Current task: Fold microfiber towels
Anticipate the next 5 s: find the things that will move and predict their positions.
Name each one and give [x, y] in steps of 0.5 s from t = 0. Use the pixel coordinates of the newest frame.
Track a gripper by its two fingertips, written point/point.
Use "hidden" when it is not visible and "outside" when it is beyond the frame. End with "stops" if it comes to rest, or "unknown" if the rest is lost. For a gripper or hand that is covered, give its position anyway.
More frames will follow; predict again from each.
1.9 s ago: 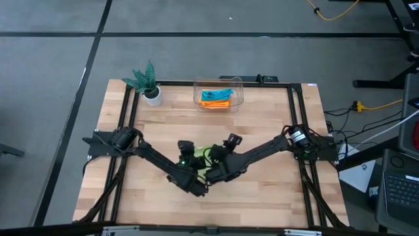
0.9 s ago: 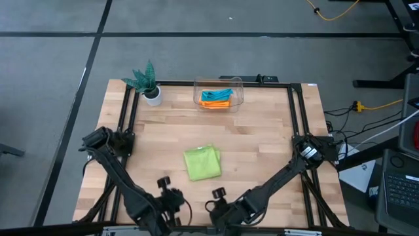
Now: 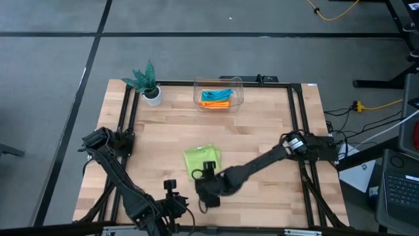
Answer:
lime green microfiber towel: [203, 163] [202, 164] [212, 152] [215, 117] [217, 82] [218, 78] [217, 92] [217, 95] stops
robot's right gripper: [202, 190]/[201, 179] [204, 179]/[204, 171] [210, 162]/[210, 161] [219, 121]/[219, 121] [218, 77]/[219, 76] [218, 81]/[218, 80] [214, 102]/[215, 94] [208, 88]/[215, 79] [211, 94]/[219, 89] [211, 92]/[219, 88] [217, 102]/[223, 93]

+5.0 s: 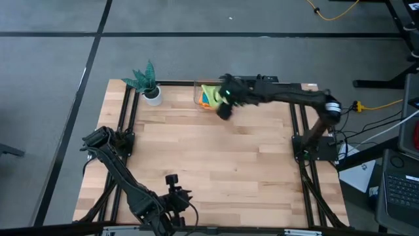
robot's left gripper: [191, 192]/[192, 196] [191, 166]/[192, 170] [185, 139]/[185, 143] [172, 129]/[172, 132] [171, 133]/[171, 137] stops
robot's right gripper: [217, 102]/[223, 93] [253, 138]/[256, 127] [251, 145]/[252, 136] [251, 142]/[253, 132] [253, 142]/[255, 132] [258, 142]/[259, 131] stops

